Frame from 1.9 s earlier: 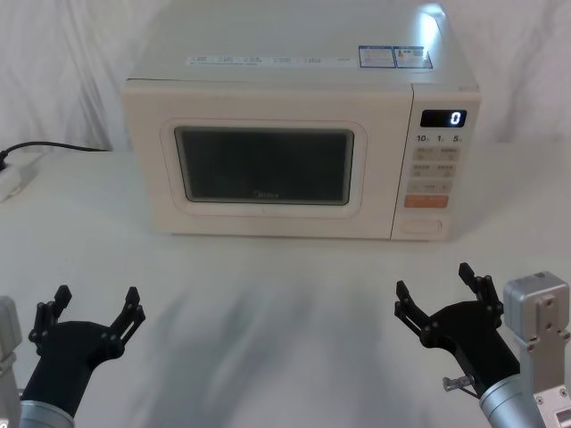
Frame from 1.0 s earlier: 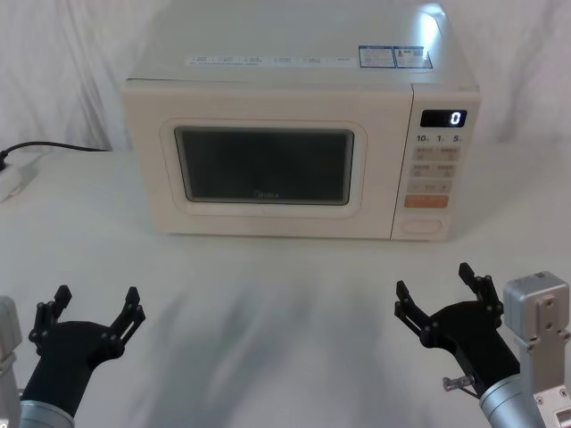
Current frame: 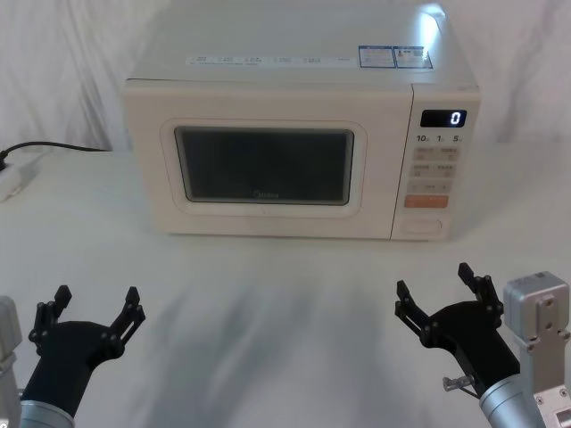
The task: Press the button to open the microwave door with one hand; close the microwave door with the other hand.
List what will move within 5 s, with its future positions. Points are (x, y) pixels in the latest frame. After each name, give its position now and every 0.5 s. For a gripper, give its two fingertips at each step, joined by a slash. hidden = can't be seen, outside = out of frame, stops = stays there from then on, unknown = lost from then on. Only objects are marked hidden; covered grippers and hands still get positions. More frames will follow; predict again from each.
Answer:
robot's right gripper: (399, 277)/(459, 262) (410, 273)/(448, 264) (425, 272)/(436, 270) (431, 273)/(433, 272) (430, 267)/(432, 267) (432, 260)/(434, 260) (426, 254)/(428, 253) (412, 246)/(414, 245) (409, 240)/(411, 239) (408, 235)/(410, 235) (414, 226)/(415, 225)

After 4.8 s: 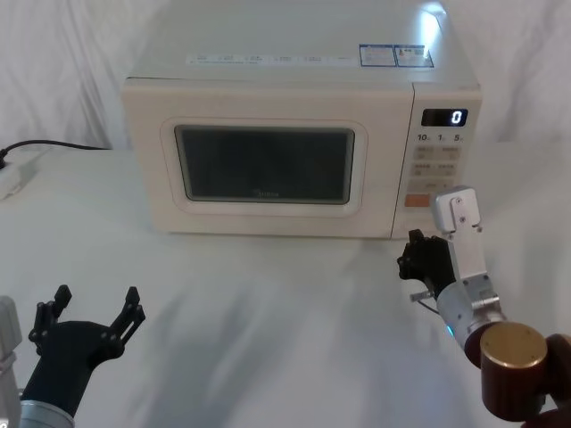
cream microwave door: (269, 161) (269, 161) (269, 161) (269, 161) (269, 161) (270, 160) (268, 171) (246, 207) (202, 244) (187, 251) (186, 251)
robot's right gripper: (411, 229)/(412, 229) (414, 223)/(416, 223) (415, 219)/(417, 219) (418, 221)/(420, 220) (420, 220)/(421, 220) (420, 217)/(422, 217) stops

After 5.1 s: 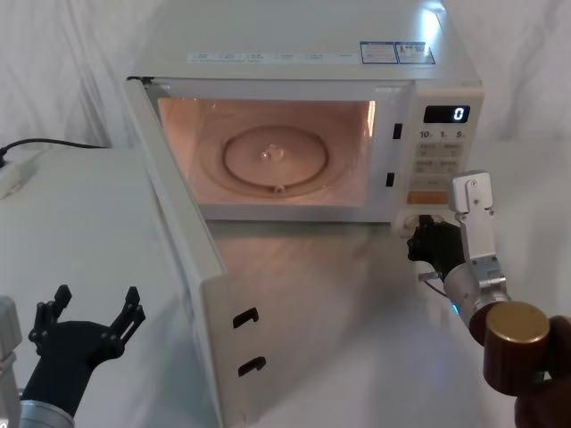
robot's left gripper: (64, 286)/(128, 287) (64, 286)/(128, 287) (64, 286)/(128, 287) (64, 286)/(128, 287) (64, 286)/(128, 287) (64, 286)/(128, 287) (64, 286)/(128, 287) (64, 286)/(128, 287) (64, 286)/(128, 287) (76, 286)/(117, 286) (90, 288)/(100, 289)
robot's right gripper: (421, 213)/(423, 213) (414, 222)/(416, 222) (422, 233)/(424, 233) (469, 230)/(471, 230) (492, 234)/(501, 234) (491, 237)/(525, 237) (480, 237)/(536, 237) stops

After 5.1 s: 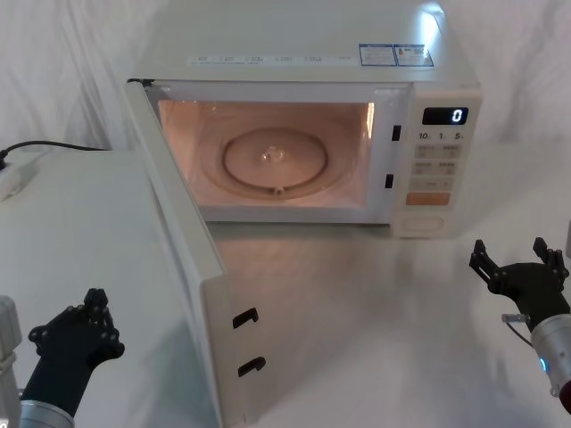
cream microwave door: (186, 251) (186, 251) (186, 251) (186, 251) (186, 251) (186, 251) (186, 251) (202, 244) (227, 228) (242, 211) (257, 195)
robot's left gripper: (92, 289)/(97, 289) (93, 290)/(95, 290) (93, 290)/(95, 290) (93, 288)/(95, 288) (85, 295)/(87, 296) (90, 274)/(92, 274) (142, 233)/(144, 234) (175, 210)/(177, 210) (206, 187)/(208, 187) (231, 155)/(232, 156) (251, 142)/(253, 142)

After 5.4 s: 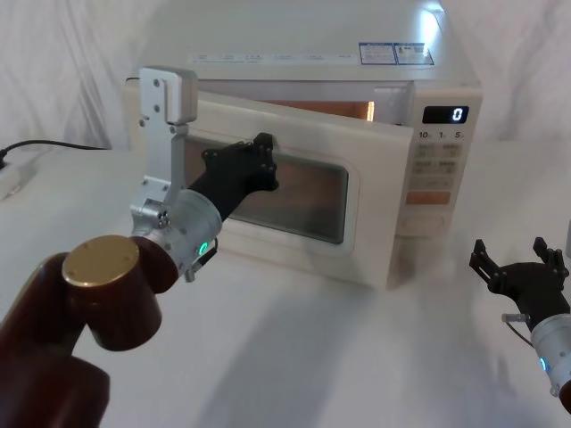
cream microwave door: (269, 181) (270, 173) (271, 165) (271, 163) stops
robot's left gripper: (265, 135)/(266, 135) (268, 123)/(270, 123) (271, 117)/(273, 117) (277, 112)/(278, 112) (275, 110)/(277, 110) (275, 109)/(276, 109) (274, 106)/(275, 107) (279, 111)/(280, 111) (283, 133)/(287, 134) (237, 164)/(265, 172) (170, 207)/(224, 222)

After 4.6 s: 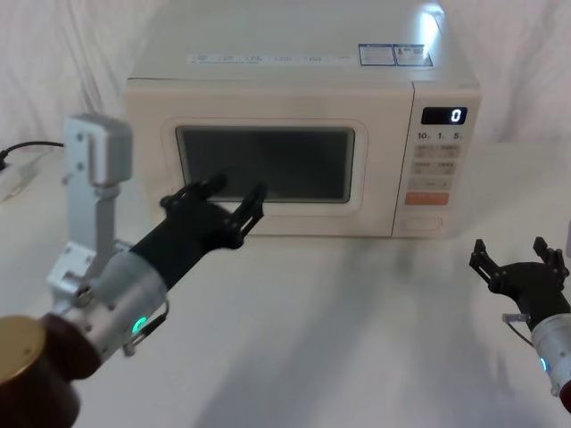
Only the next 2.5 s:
robot's left gripper: (221, 175)/(255, 184) (159, 215)/(216, 231) (102, 240)/(162, 252) (86, 262)/(147, 274) stops

